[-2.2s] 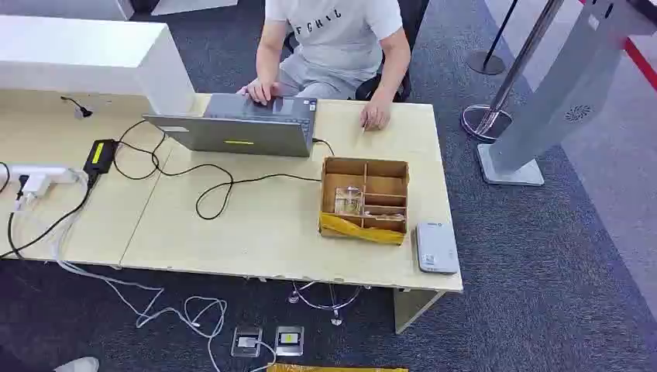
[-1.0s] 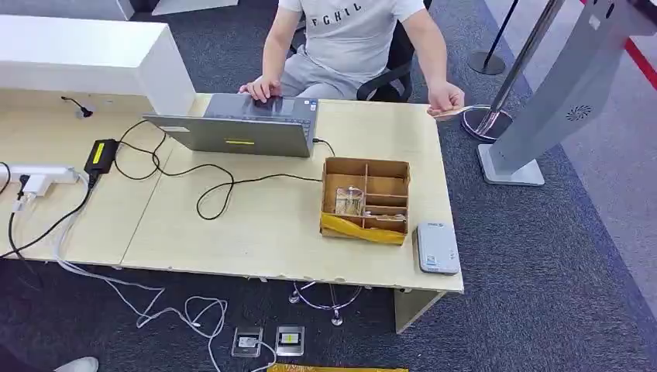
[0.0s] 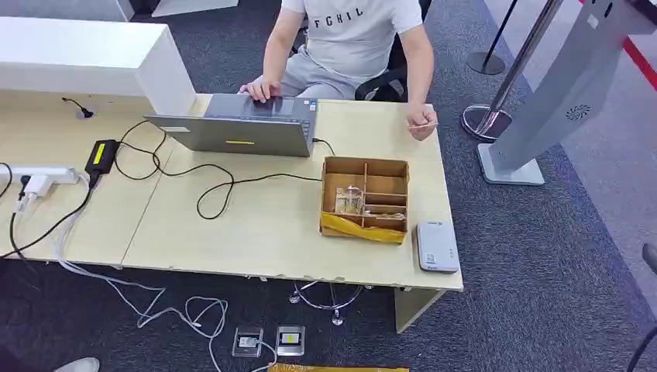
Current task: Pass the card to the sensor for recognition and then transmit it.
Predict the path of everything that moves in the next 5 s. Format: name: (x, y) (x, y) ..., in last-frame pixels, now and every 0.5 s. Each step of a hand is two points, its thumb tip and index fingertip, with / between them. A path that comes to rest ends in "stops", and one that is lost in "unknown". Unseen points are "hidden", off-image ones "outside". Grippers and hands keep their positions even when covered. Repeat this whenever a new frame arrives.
pale yellow card: (421, 126) (428, 120) (427, 148) (422, 173) (413, 185) (415, 189) (419, 198) (424, 220) (425, 234) (417, 232) (431, 224)
human hand on the right: (422, 123)/(411, 128) (430, 117)/(418, 123) (430, 140)/(418, 143) (425, 162)/(414, 161) (416, 173)/(403, 171) (412, 174)/(400, 174) (349, 70)/(338, 76) outside outside outside outside
five-fingered robot hand: outside (549, 190)/(590, 140) (472, 208)/(501, 149) (413, 219)/(432, 152) (407, 204)/(422, 143) (412, 181)/(423, 140) (414, 184)/(423, 149) (419, 208)/(429, 178) (421, 222)/(431, 198) (414, 220)/(424, 199) (428, 210)/(441, 190)

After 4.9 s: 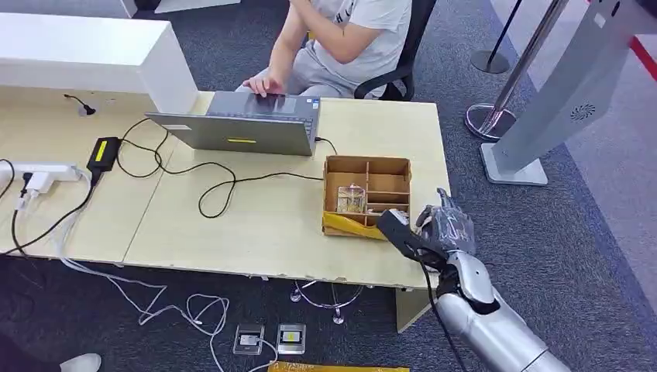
pale yellow card: (430, 224) (436, 224) (444, 228) (450, 231) (451, 236) (447, 243) (442, 214) (437, 175) (422, 139) (370, 114) (362, 121)
human hand on the right: outside outside outside (296, 3)/(287, 2) (296, 3)/(287, 4) (297, 1)/(287, 3) (333, 40)/(321, 44) (377, 89)/(363, 95) (405, 124)/(392, 132) (370, 107)/(371, 114) (367, 115)/(372, 123)
five-fingered robot hand: (427, 210)/(439, 190) (433, 211)/(447, 191) (442, 215)/(455, 196) (449, 220)/(464, 203) (452, 224)/(470, 207) (452, 230)/(471, 213) (449, 206)/(472, 181) (446, 174)/(472, 140) (441, 152)/(471, 108) (426, 165)/(464, 111) (417, 195)/(451, 131)

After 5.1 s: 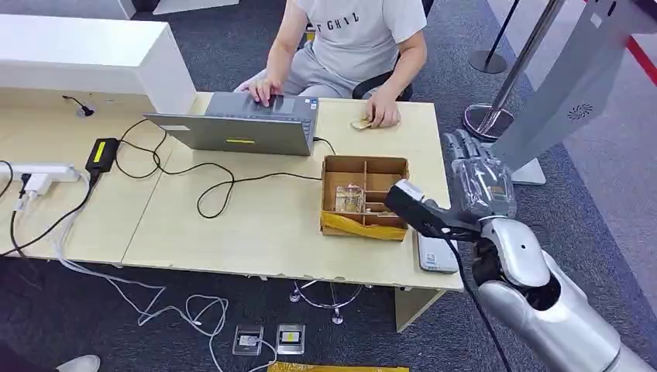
five-fingered robot hand: (416, 201)/(448, 136) (398, 236)/(415, 170) (378, 242)/(394, 177) (372, 239)/(384, 180) (370, 239)/(379, 182) (368, 238)/(375, 183) (369, 235)/(374, 182) (374, 231)/(378, 181) (379, 228)/(381, 181) (382, 223)/(388, 181) (382, 218)/(392, 181)

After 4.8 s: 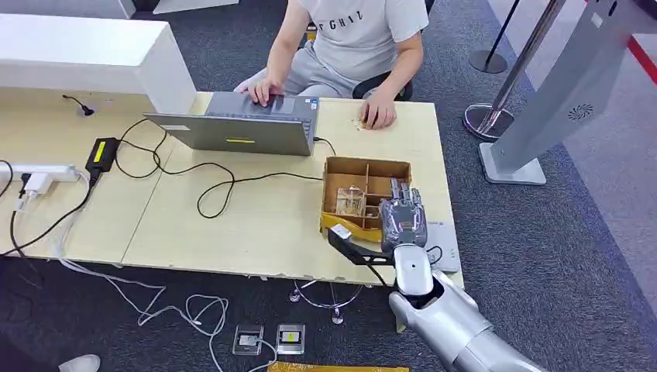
tan patterned card: (384, 216) (383, 214) hidden hidden hidden hidden (366, 102) (372, 116) (368, 122) stops
human hand on the right: (362, 119)/(369, 127) (362, 119)/(369, 127) (362, 119)/(369, 127) (360, 99)/(365, 108) (340, 111)/(345, 132) (343, 121)/(339, 139) (362, 105)/(357, 117) (368, 102)/(372, 110) (366, 110)/(366, 122) (362, 116)/(364, 127) (362, 117)/(364, 127)
five-fingered robot hand: (384, 221)/(393, 182) (380, 214)/(391, 180) (356, 173)/(365, 138) (336, 146)/(343, 108) (342, 143)/(350, 105) (346, 158)/(357, 107) (355, 177)/(361, 116) (420, 174)/(442, 115) (540, 194)/(574, 160) (566, 293)/(626, 291) outside

